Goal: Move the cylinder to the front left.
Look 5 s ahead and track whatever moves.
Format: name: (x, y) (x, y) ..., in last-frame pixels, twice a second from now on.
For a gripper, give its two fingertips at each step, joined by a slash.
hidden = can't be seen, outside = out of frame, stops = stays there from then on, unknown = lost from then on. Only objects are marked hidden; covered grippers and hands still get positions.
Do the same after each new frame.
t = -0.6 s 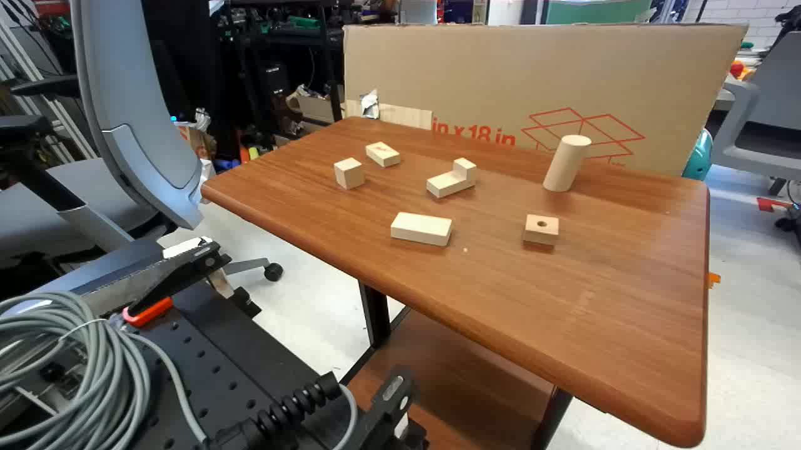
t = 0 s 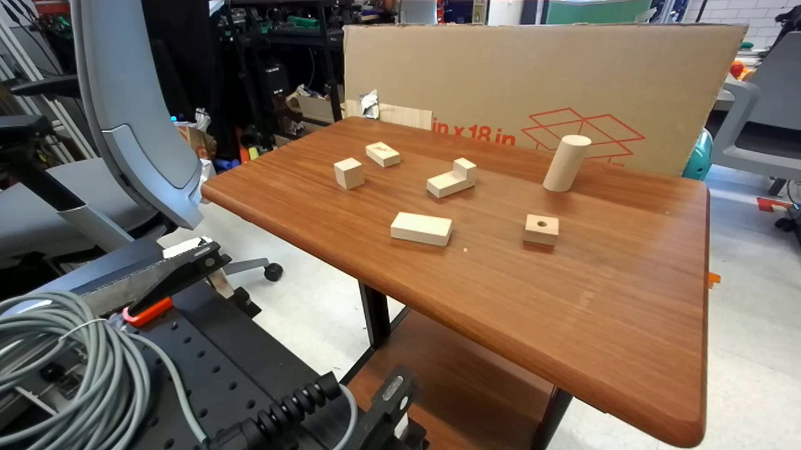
wooden cylinder: (567, 164) (567, 164) (567, 164) (567, 164) (567, 164) (566, 164) (561, 162) (552, 147) (491, 121) (397, 111) (327, 124)
gripper: outside outside outside (656, 50)/(560, 49) (639, 112)/(551, 107) (624, 147)/(544, 139) (582, 156)/(544, 152) (574, 144)/(546, 141) (519, 106)/(493, 104) (398, 98)/(374, 97) (337, 115)/(312, 115)

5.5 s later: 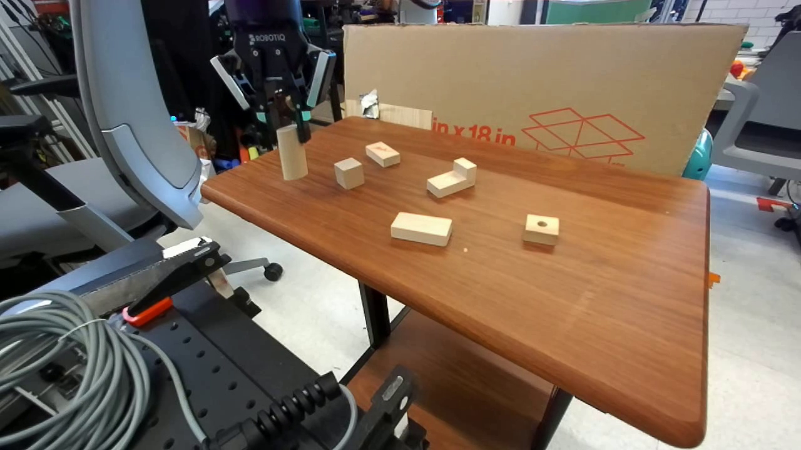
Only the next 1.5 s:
wooden cylinder: (292, 153) (287, 170) stops
gripper: (304, 142)/(278, 143) (296, 159)/(270, 162) (300, 161)/(271, 164) (316, 152)/(250, 159)

